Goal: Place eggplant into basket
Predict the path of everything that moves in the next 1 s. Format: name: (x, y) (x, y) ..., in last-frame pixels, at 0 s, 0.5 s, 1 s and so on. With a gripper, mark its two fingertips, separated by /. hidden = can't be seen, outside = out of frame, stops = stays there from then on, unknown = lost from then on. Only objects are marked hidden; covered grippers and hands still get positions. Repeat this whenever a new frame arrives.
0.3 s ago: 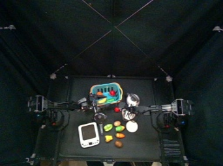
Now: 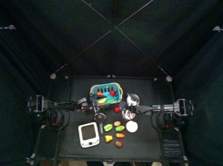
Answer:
dark purple eggplant: (122, 107) (117, 96) (111, 95)
right gripper: (120, 109)/(121, 105) (115, 98)/(117, 94) (110, 96)/(112, 93)

